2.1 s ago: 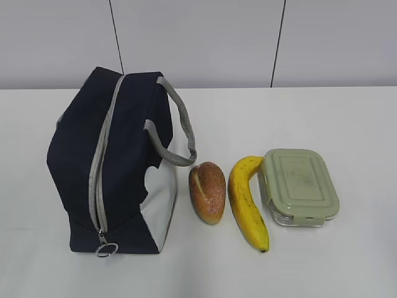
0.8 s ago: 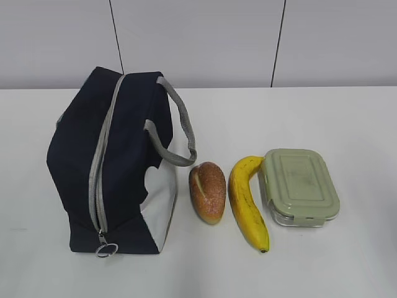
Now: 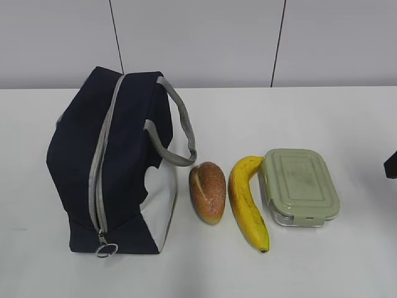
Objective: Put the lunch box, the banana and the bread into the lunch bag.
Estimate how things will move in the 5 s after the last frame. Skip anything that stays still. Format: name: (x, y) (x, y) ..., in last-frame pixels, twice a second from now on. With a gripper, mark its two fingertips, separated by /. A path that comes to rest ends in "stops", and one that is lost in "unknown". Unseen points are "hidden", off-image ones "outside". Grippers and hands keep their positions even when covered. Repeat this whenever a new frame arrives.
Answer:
robot's right gripper: (388, 172)/outside (381, 170)/(393, 182) (377, 166)/(387, 177) (370, 160)/(383, 177) (335, 173)/(350, 190) (314, 177)/(328, 195) (312, 177)/(326, 194) (310, 177)/(324, 194) (311, 181)/(322, 193) (310, 176)/(319, 188) (310, 177)/(320, 189)

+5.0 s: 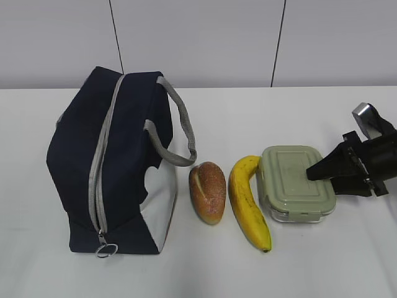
green-lidded lunch box: (297, 183) (307, 163) (317, 135) (270, 125) (211, 77) (175, 65) (170, 83) (166, 101) (154, 119) (132, 145) (125, 164)
robot's left gripper: outside outside outside outside outside/(14, 115) (53, 126)/(71, 122) (66, 129)/(67, 128) (74, 125)/(75, 125) (74, 126)/(75, 126) (73, 126)/(73, 126) (56, 139)/(56, 139)
robot's right gripper: (310, 177)/(320, 189) (320, 156)/(331, 169) (329, 127)/(342, 141) (282, 115)/(295, 131) (228, 61)/(241, 81) (195, 50)/(211, 72) (182, 43)/(197, 66) (168, 82)/(185, 99) (172, 103)/(191, 114) (126, 134)/(145, 142) (130, 162)/(148, 169)

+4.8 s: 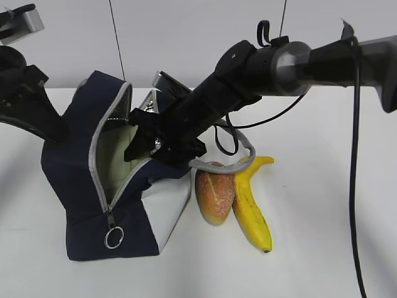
green-lidded lunch box: (126, 162) (124, 167) (122, 170) stops
yellow banana: (249, 202) (249, 202) (249, 202) (249, 202) (249, 202) (249, 202) (249, 202) (249, 202) (250, 202) (253, 203) (259, 195)
brown bread roll: (215, 192) (215, 192) (212, 192) (210, 192) (208, 192) stops
robot's left gripper: (60, 137)/(61, 137) (55, 139)/(56, 139) stops
robot's right gripper: (129, 155)/(148, 162) (128, 161)/(148, 169) (139, 152)/(168, 158) (150, 117)/(181, 120) (196, 123)/(230, 122) (237, 174)/(275, 169) (233, 198)/(268, 194) (233, 201)/(266, 196) (235, 217)/(268, 212) (238, 217)/(264, 213) (247, 218)/(266, 215)

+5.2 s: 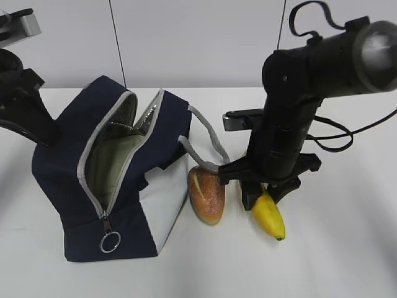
yellow banana: (261, 189) (248, 144) (148, 82) (129, 97) (115, 117) (114, 137) (114, 154) stops
robot's right gripper: (248, 208)/(266, 204) (237, 158)/(257, 157) (134, 75)/(152, 88) (117, 89)/(132, 102) (101, 119)/(117, 128) (114, 158)/(131, 162) (111, 154)/(140, 160) (120, 150)/(154, 153) (159, 129)/(196, 128) (209, 142)/(245, 136) (200, 190)/(235, 182)

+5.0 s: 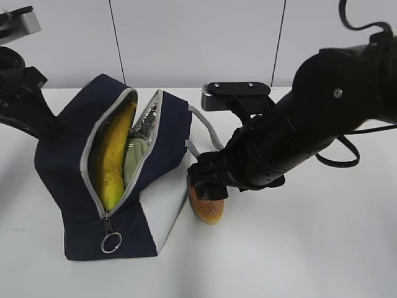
yellow banana: (115, 152) (115, 152) (115, 152) (115, 152) (114, 152) (114, 152) (114, 152) (112, 155) (109, 158) stops
brown bread roll: (206, 192) (206, 192) (206, 192) (206, 191) (205, 188) (206, 188) (206, 189) (208, 191) (228, 193) (232, 171) (184, 125)
robot's right gripper: (200, 192)/(234, 184) (200, 209)/(233, 201) (185, 183)/(223, 176) (179, 187)/(215, 178) (187, 178)/(222, 166) (191, 176)/(226, 165) (188, 182)/(222, 171) (193, 190)/(219, 182) (213, 196)/(235, 188) (251, 175)/(273, 164) (187, 124)/(213, 121)

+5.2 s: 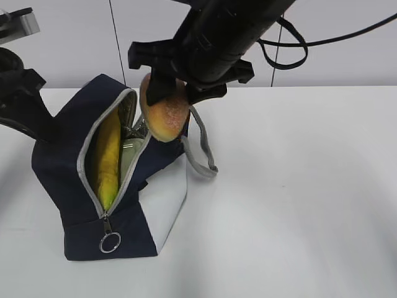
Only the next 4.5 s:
navy lunch bag: (112, 168) (112, 168) (112, 168) (112, 168) (112, 168) (112, 168) (112, 168) (112, 168) (152, 145) (189, 124)
green-lidded lunch box: (125, 173) (125, 173) hidden hidden hidden hidden hidden hidden hidden (193, 140)
yellow banana: (109, 158) (109, 158) (109, 158) (110, 158) (110, 157) (110, 157) (110, 157) (110, 157) (157, 146) (200, 137)
brown bread roll: (164, 106) (136, 130) (128, 141) (124, 149) (133, 152) (133, 152) (133, 152) (137, 153) (173, 137) (207, 122)
robot's left gripper: (53, 137)/(54, 137) (53, 138)/(54, 138) (53, 138)/(54, 138) (52, 138)/(53, 138) (51, 139)/(53, 139) (51, 139)/(53, 139) (51, 139)/(53, 139) (51, 139)/(52, 139) (98, 117)/(99, 117) (144, 89)/(146, 88)
robot's right gripper: (157, 100)/(183, 101) (128, 122)/(152, 129) (111, 137)/(137, 147) (101, 131)/(141, 142) (119, 119)/(161, 121) (168, 109)/(202, 107) (173, 126)/(201, 126) (182, 136)/(183, 136) (206, 100)/(206, 100) (236, 63)/(236, 63)

